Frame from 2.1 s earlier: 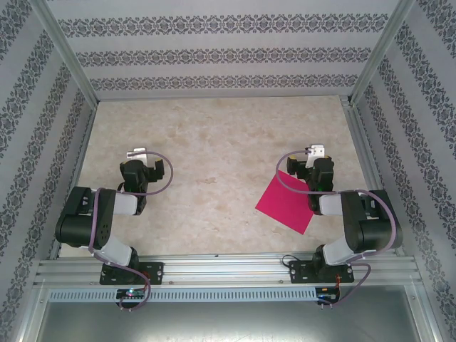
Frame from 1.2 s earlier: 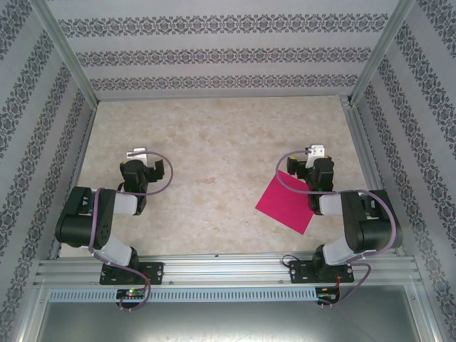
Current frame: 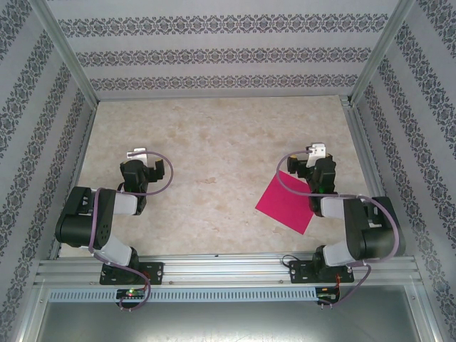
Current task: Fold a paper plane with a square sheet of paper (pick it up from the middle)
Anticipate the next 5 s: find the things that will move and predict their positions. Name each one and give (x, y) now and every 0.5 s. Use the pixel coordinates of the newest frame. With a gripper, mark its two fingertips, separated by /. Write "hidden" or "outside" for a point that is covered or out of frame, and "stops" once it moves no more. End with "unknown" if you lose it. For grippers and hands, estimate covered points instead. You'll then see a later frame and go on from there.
red square paper sheet: (290, 201) (290, 201) (290, 201) (287, 200) (267, 194) (243, 188) (239, 187) (236, 186) (236, 186) (235, 186) (233, 184)
robot's left gripper: (132, 162)/(157, 160) (122, 155)/(148, 151) (131, 157)/(153, 147) (168, 170)/(186, 163) (177, 177)/(196, 172) (179, 178)/(198, 173) (169, 175)/(190, 170) stops
robot's right gripper: (294, 155)/(318, 154) (293, 146)/(315, 154) (273, 182)/(292, 191) (264, 184)/(284, 191) (237, 185)/(256, 187) (208, 184)/(224, 183) (220, 176)/(239, 175) (224, 185)/(247, 183) (223, 185)/(246, 183) (224, 185)/(245, 184) (228, 184)/(240, 183)

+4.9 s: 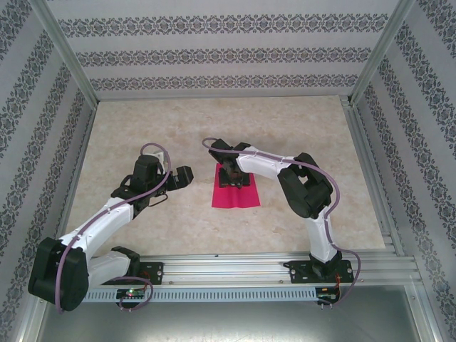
red square paper sheet: (235, 185) (222, 177) (214, 179) (224, 183) (227, 187) stops
robot's left gripper: (169, 177)/(190, 173) (166, 177)/(188, 172) (169, 177)/(190, 173) (174, 182)/(195, 178) (181, 178)/(201, 174) (182, 179)/(202, 175) (185, 178)/(204, 174) (193, 180)/(207, 176) (200, 180)/(210, 177) (206, 183)/(213, 180) (215, 182)/(215, 182)
robot's right gripper: (227, 184)/(241, 184) (219, 175)/(228, 176) (213, 175)/(222, 180) (226, 180)/(240, 185) (231, 184)/(245, 189) stops

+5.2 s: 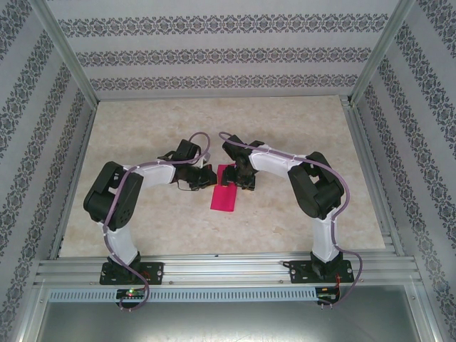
robot's right gripper: (228, 186)/(244, 189) (228, 186)/(244, 189) (227, 185)/(245, 188) (230, 167)/(236, 170) (226, 181)/(228, 182) (232, 189)/(234, 190) (233, 190)/(235, 190) (230, 194)/(231, 195) (227, 193)/(229, 194) (226, 200)/(227, 201) (225, 199)/(227, 200)

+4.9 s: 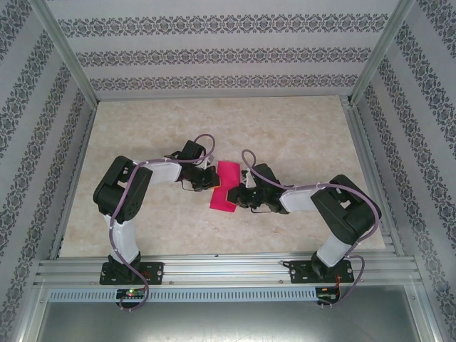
robot's right gripper: (226, 199)/(228, 199) (226, 207)/(228, 207) (228, 204)/(230, 205) (230, 209)/(232, 210) (232, 178)/(234, 179) (234, 184)/(236, 185) (233, 176)/(235, 177) (234, 176)/(236, 177) (235, 164)/(237, 165) (237, 170)/(239, 171) (237, 162)/(239, 163)

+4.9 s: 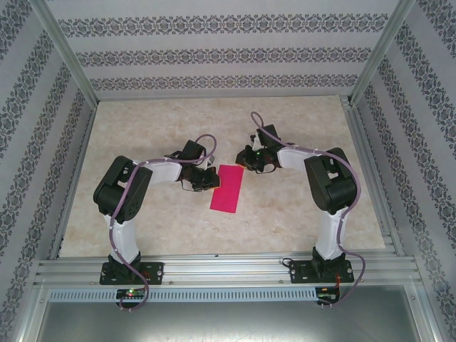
robot's right gripper: (237, 163)/(239, 164) (237, 164)/(239, 165) (237, 161)/(239, 162) (238, 171)/(240, 173) (238, 171)/(241, 173) (234, 199)/(237, 200) (234, 214)/(237, 215) (237, 208)/(241, 210) (238, 194)/(244, 196) stops

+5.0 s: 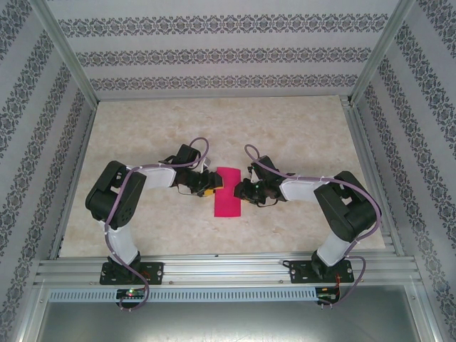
robot's left gripper: (216, 191)/(223, 187) (217, 190)/(225, 186) (218, 186)/(226, 182) (222, 185)/(225, 183) (223, 185)/(224, 184) (223, 185)/(224, 184) (223, 185)/(224, 185) (222, 186)/(223, 185) (215, 185)/(222, 180) (215, 191)/(219, 189) (222, 208)/(224, 208)
robot's right gripper: (235, 195)/(241, 197) (235, 195)/(240, 197) (235, 195)/(240, 197) (235, 192)/(242, 195) (224, 203)/(237, 199) (212, 215)/(226, 204) (218, 214)/(228, 206) (222, 210)/(224, 208) (229, 205)/(229, 205) (232, 200)/(233, 199) (233, 202)/(234, 202)

